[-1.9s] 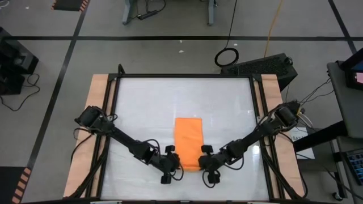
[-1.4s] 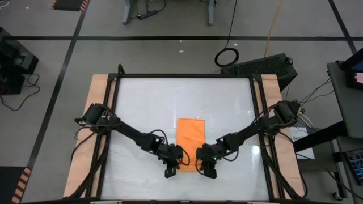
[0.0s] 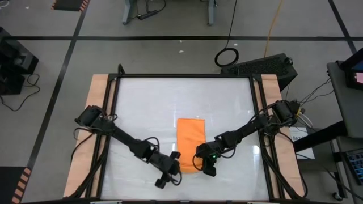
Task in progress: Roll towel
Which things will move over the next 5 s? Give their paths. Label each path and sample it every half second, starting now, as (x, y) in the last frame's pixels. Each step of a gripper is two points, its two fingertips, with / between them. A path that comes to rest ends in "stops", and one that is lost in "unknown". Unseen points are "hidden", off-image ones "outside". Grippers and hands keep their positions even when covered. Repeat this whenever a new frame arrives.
orange towel: (191, 146) (191, 146) (192, 144) (194, 145) (195, 146) (195, 145) (196, 146) (200, 148) stops
robot's left gripper: (181, 176)/(177, 183) (182, 171)/(179, 178) (182, 165)/(180, 171) (181, 170)/(181, 170) (183, 169)/(183, 169) (183, 167)/(183, 167) (182, 167)/(182, 167) (186, 167)/(186, 168) (186, 162)/(185, 166) (184, 168)/(181, 173) (187, 166)/(182, 174)
robot's right gripper: (202, 167)/(202, 167) (202, 167)/(202, 166) (201, 167)/(201, 167) (204, 172)/(203, 168) (209, 177)/(205, 169) (205, 172)/(204, 164) (204, 168)/(204, 167) (207, 172)/(207, 172) stops

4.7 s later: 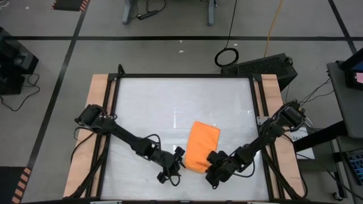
orange towel: (202, 148) (202, 148) (205, 147) (202, 152) (201, 151) (200, 151) (200, 150) (204, 154) stops
robot's left gripper: (186, 168)/(181, 175) (189, 162)/(184, 170) (188, 158)/(186, 161) (185, 167)/(185, 168) (186, 164)/(186, 164) (185, 162)/(184, 163) (186, 160)/(186, 163) (191, 156)/(187, 162) (189, 162)/(184, 169) (190, 164)/(184, 171) (188, 166)/(187, 167)
robot's right gripper: (206, 171)/(207, 171) (206, 171)/(207, 170) (205, 172)/(205, 171) (214, 178)/(214, 171) (207, 180)/(207, 172) (205, 175)/(206, 167) (206, 169)/(206, 169) (209, 174)/(209, 174) stops

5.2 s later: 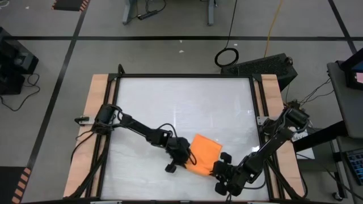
orange towel: (203, 155) (197, 162) (195, 161) (196, 151) (196, 147) (196, 146) (195, 145) (195, 145) (195, 145) (198, 147) (200, 149)
robot's left gripper: (185, 168)/(184, 168) (179, 173)/(179, 173) (179, 174)/(179, 174) (183, 164)/(183, 164) (183, 156)/(183, 157) (182, 156)/(182, 156) (181, 156)/(181, 157) (185, 150)/(185, 154) (182, 149)/(179, 156) (187, 153)/(183, 160) (185, 152)/(182, 158)
robot's right gripper: (211, 174)/(211, 174) (214, 175)/(216, 168) (207, 161)/(208, 159) (207, 148)/(207, 145) (210, 156)/(210, 149) (204, 170)/(205, 161) (204, 162)/(205, 155) (205, 159)/(205, 159) (206, 161)/(206, 161) (206, 163)/(206, 163) (205, 167)/(205, 167)

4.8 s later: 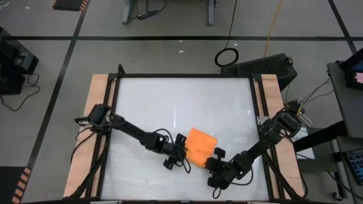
orange towel: (200, 148) (199, 153) (196, 158) (195, 156) (194, 155) (193, 154) (193, 154) (193, 154) (193, 155) stops
robot's left gripper: (187, 149)/(182, 158) (184, 161)/(183, 161) (184, 164)/(183, 165) (182, 164)/(182, 164) (182, 163)/(181, 164) (184, 151)/(181, 159) (186, 157)/(181, 165) (186, 155)/(182, 164) (185, 156)/(184, 159) stops
robot's right gripper: (205, 166)/(205, 166) (208, 165)/(209, 162) (212, 175)/(211, 165) (205, 171)/(205, 162) (203, 164)/(203, 163) (203, 165)/(203, 165) (201, 161)/(201, 161) (200, 158)/(200, 158) (201, 160)/(203, 152) (205, 166)/(204, 156) (201, 165)/(200, 155)

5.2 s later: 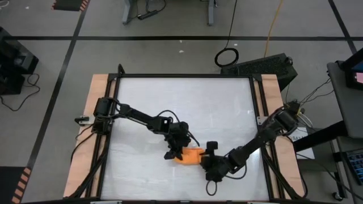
orange towel: (190, 156) (190, 156) (190, 156) (194, 155) (194, 147) (191, 134) stops
robot's left gripper: (182, 159)/(182, 160) (184, 150)/(182, 156) (183, 158)/(178, 167) (185, 153)/(182, 162) (185, 143)/(184, 152) (185, 135)/(185, 143) (178, 121)/(178, 130) (160, 115)/(161, 123) (151, 118)/(153, 124) (148, 118)/(150, 122) (147, 116)/(149, 120)
robot's right gripper: (200, 163)/(200, 154) (199, 160)/(199, 159) (199, 159)/(199, 159) (199, 162)/(199, 161) (203, 161)/(204, 153) (207, 157)/(208, 150) (221, 139)/(222, 132) (237, 119)/(238, 112) (232, 122)/(233, 116) (231, 119)/(233, 115) (232, 118)/(234, 113)

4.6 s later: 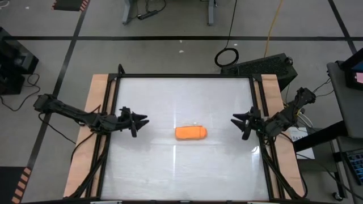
robot's right gripper: (231, 119)/(233, 115) (232, 117)/(234, 113) (231, 119)/(233, 114) (230, 128)/(231, 123) stops

